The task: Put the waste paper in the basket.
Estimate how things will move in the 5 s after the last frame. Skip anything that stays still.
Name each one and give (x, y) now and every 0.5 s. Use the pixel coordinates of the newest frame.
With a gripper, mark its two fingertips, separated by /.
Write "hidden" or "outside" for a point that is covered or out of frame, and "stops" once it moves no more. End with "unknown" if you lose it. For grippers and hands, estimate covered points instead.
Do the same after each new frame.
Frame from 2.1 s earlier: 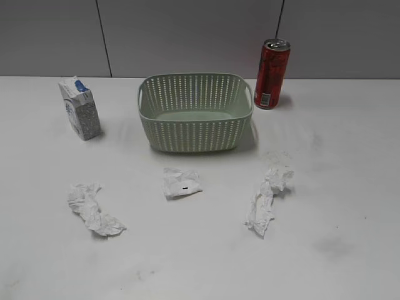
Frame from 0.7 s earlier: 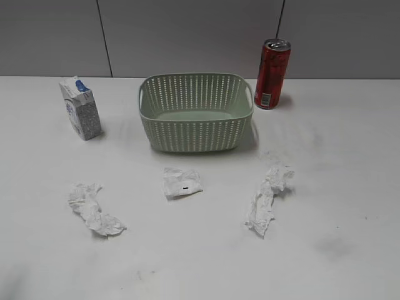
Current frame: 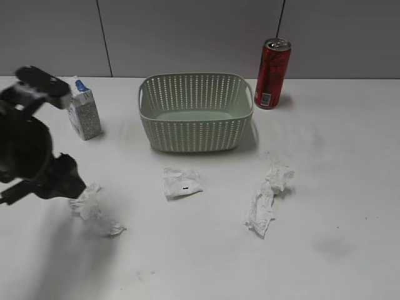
crumpled white tissue: (94, 211) (96, 214) (100, 203) (107, 154) (146, 43) (189, 55) (187, 80) (185, 106) (184, 121) stops
robot's left gripper: (50, 171)/(77, 190) (87, 209)/(110, 228) (99, 212)/(108, 218) (112, 168)/(116, 171) (139, 36)/(145, 37) (187, 63)/(192, 65) (180, 70)/(210, 85) (154, 50)/(186, 64) (35, 84)/(66, 90) outside outside

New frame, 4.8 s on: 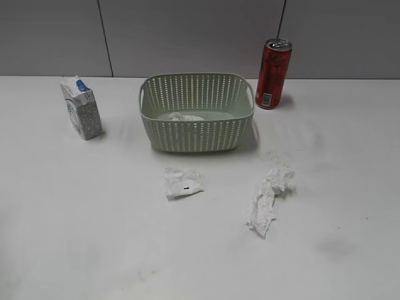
robot's right gripper: outside outside outside outside outside outside outside outside outside outside (294, 196)/(315, 170)

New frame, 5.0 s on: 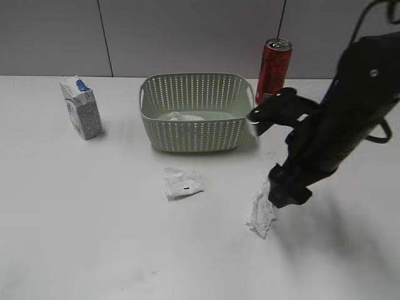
long twisted white tissue: (267, 199) (272, 206) (274, 211) (274, 193) (276, 201) (279, 210) (260, 188) (237, 158) (213, 128) (208, 121) (208, 121)
robot's right gripper: (286, 198)/(307, 172) (260, 202)/(280, 179) (263, 208)/(281, 185) (266, 185)/(285, 163) (270, 205)/(287, 182) (276, 203)/(279, 198) (251, 147)/(252, 146) (209, 28)/(209, 28) (192, 81)/(219, 73) (198, 57)/(228, 52) (326, 73)/(358, 68)

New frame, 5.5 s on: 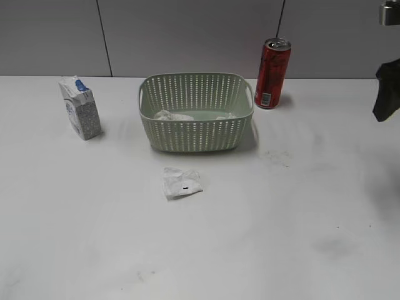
white paper with black mark: (182, 183) (182, 183) (182, 183) (182, 183) (182, 183) (182, 183) (182, 183) (182, 183) (182, 183) (187, 153) (191, 124)
robot's left gripper: outside outside outside outside outside outside (43, 123)/(74, 140) (152, 161)/(182, 171) (167, 178)/(195, 187) (174, 187)/(188, 192) (185, 130)/(185, 130)
robot's right gripper: (386, 113)/outside outside outside outside stops

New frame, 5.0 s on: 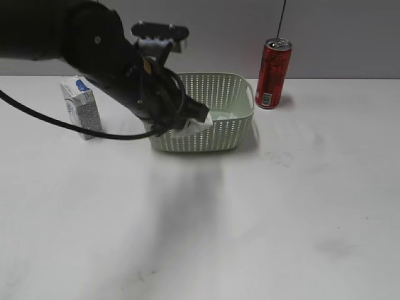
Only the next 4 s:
robot's left gripper: (185, 130)/(185, 130) (199, 67)/(199, 67) (182, 84)/(212, 97) (103, 49)/(136, 63) outside/(0, 89) outside outside outside outside

